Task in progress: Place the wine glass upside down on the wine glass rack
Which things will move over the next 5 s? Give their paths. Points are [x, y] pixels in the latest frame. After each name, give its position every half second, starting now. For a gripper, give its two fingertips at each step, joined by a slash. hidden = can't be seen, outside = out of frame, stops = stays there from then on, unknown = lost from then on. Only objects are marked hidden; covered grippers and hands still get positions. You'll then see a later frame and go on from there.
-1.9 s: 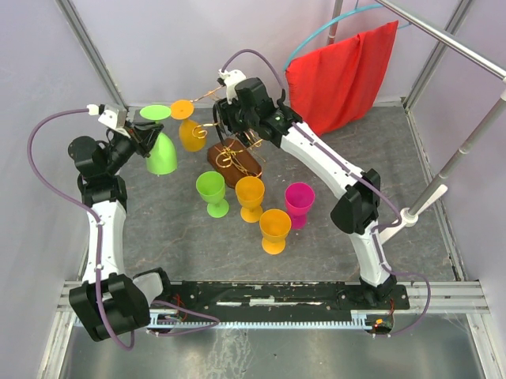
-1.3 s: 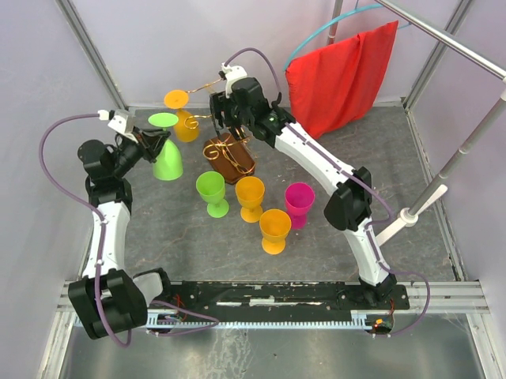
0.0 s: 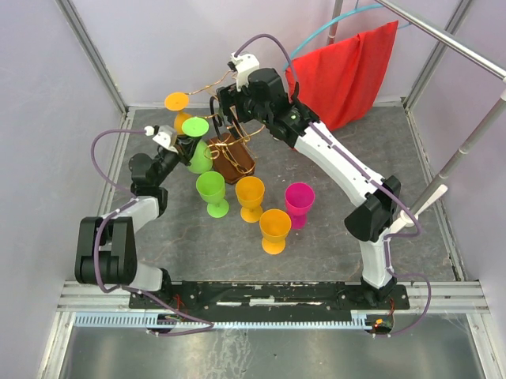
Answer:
robot's left gripper: [198, 133]/[199, 134] [202, 127]/[203, 128] [197, 123]/[198, 124] [190, 129]/[191, 129] [195, 131]/[196, 132] [184, 133]/[198, 138] [172, 146]/[190, 150] [148, 124]/[170, 124] [132, 101]/[156, 98] [124, 98]/[149, 93] [119, 98]/[145, 92]
robot's right gripper: [220, 111]/[244, 100] [222, 112]/[245, 100] [224, 113]/[248, 101] [226, 115]/[249, 103] [226, 115]/[249, 103] [235, 112]/[259, 100] [261, 116]/[285, 106] [245, 152]/[263, 134] [222, 189]/[230, 166] [210, 208]/[214, 185] [208, 211]/[211, 190]

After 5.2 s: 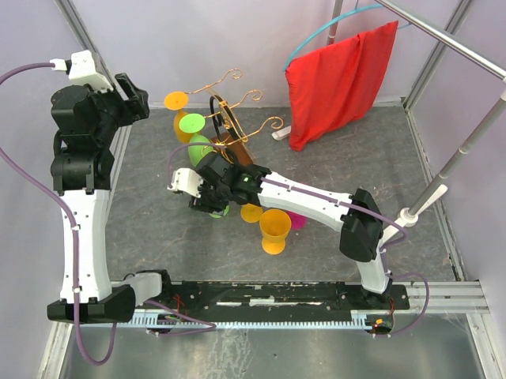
green wine glass: [213, 193] [214, 192] [221, 186] [224, 176] [212, 145] [204, 99] [199, 63] [183, 61] [167, 73] [164, 75] [167, 79]
robot's left gripper: [119, 98]/[145, 92] [120, 98]/[145, 92] [120, 99]/[145, 91] [114, 95]/[138, 83] [121, 87]/[145, 71] [132, 74]/[150, 56] [152, 70]/[157, 52] [160, 75]/[159, 57] [159, 74]/[156, 59] [154, 70]/[152, 61] [155, 71]/[153, 61]
robot's right gripper: [208, 209]/[211, 191] [211, 200]/[211, 197] [213, 198]/[213, 198] [230, 172]/[230, 172] [222, 158]/[222, 158] [215, 103]/[215, 103] [201, 78]/[201, 78] [187, 76]/[187, 76] [170, 91]/[170, 91] [166, 101]/[166, 101] [167, 108]/[167, 108]

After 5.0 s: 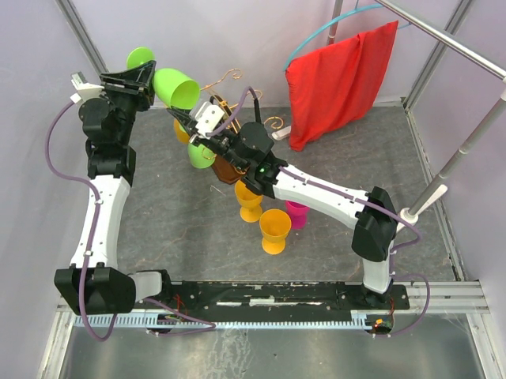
green wine glass: [167, 80] [168, 80] [165, 76] [159, 71] [165, 96] [183, 144] [205, 176] [216, 185] [216, 178] [218, 174] [212, 170]
robot's left gripper: [156, 71]/[154, 61] [154, 66]/[153, 64] [156, 65]/[156, 64] [133, 42]/[134, 40] [154, 75]/[155, 75] [175, 124]/[177, 125] [213, 163]/[214, 164] [216, 169]/[218, 170] [213, 161]/[215, 162] [217, 160]/[218, 161] [213, 155]/[214, 155]
robot's right gripper: [167, 109]/[167, 109] [167, 111]/[167, 111] [174, 116]/[175, 113] [188, 121]/[196, 110] [258, 74]/[271, 66] [273, 87]/[285, 80] [274, 93]/[286, 87] [278, 92]/[290, 85] [280, 95]/[292, 88] stops

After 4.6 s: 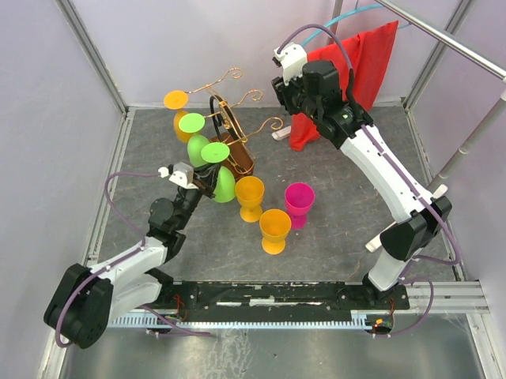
green wine glass: [219, 174] [210, 169] stops
robot's left gripper: [217, 160]/[219, 160] [210, 153]/[211, 153] [198, 156]/[200, 157] [211, 158]/[215, 159] [193, 163]/[216, 170] [168, 156]/[197, 163] [197, 111]/[226, 121] [225, 117]/[246, 135] [275, 153]/[287, 177] [292, 161]/[302, 180] [294, 173]/[301, 188]
robot's right gripper: [280, 96]/[292, 89] [280, 96]/[292, 89] [281, 96]/[293, 89] [281, 98]/[293, 90] [283, 103]/[298, 94] [297, 135]/[313, 127] [302, 167]/[317, 160] [299, 144]/[316, 139] [330, 132]/[348, 131] [346, 139]/[365, 139] [352, 137]/[371, 138]

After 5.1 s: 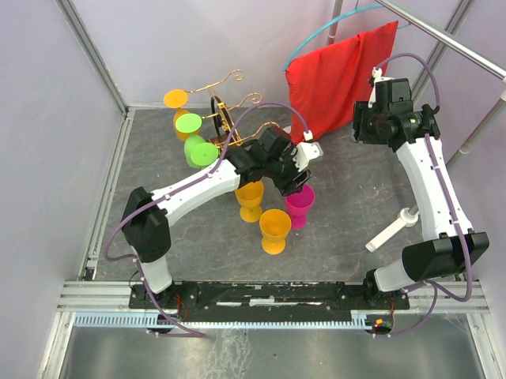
magenta wine glass: [299, 205] [299, 205] [299, 205] [302, 207] [304, 205] [304, 188] [296, 152] [290, 139] [298, 130] [299, 122] [299, 121]
robot's left gripper: [294, 176]/[301, 191] [297, 182]/[300, 189] [299, 186]/[299, 187] [300, 187]/[301, 188] [301, 188]/[301, 188] [307, 182]/[307, 182] [288, 135]/[288, 135] [278, 126]/[278, 126] [283, 120]/[283, 120] [282, 116]/[282, 116] [282, 114]/[282, 114]
robot's right gripper: [353, 137]/[372, 138] [353, 135]/[372, 136] [354, 135]/[372, 136] [353, 135]/[371, 136] [351, 135]/[370, 136] [347, 134]/[364, 136] [334, 124]/[348, 131] [327, 99]/[334, 112] [321, 101]/[326, 116] [309, 103]/[314, 117] [304, 106]/[309, 120]

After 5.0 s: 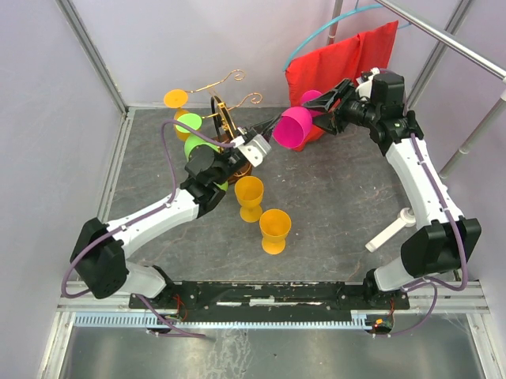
magenta wine glass: [299, 121] [298, 121] [300, 117] [299, 111] [317, 125] [325, 134] [303, 121] [281, 122] [269, 125] [263, 120] [258, 116]
robot's left gripper: [282, 114]/[282, 114] [283, 115]/[283, 115] [285, 120]/[285, 120] [270, 125]/[286, 145] [241, 100]/[264, 117] [207, 76]/[232, 86] [203, 87]/[227, 96] [197, 90]/[221, 99] [191, 95]/[216, 102] [187, 98]/[212, 104] [186, 96]/[211, 102]
robot's right gripper: [303, 106]/[308, 119] [301, 104]/[304, 113] [303, 103]/[303, 104] [305, 92]/[306, 93] [327, 93]/[328, 94] [325, 115]/[326, 115] [298, 104]/[299, 104] [275, 110]/[276, 109] [263, 114]/[263, 113] [257, 110]/[257, 109] [253, 107]/[254, 106]

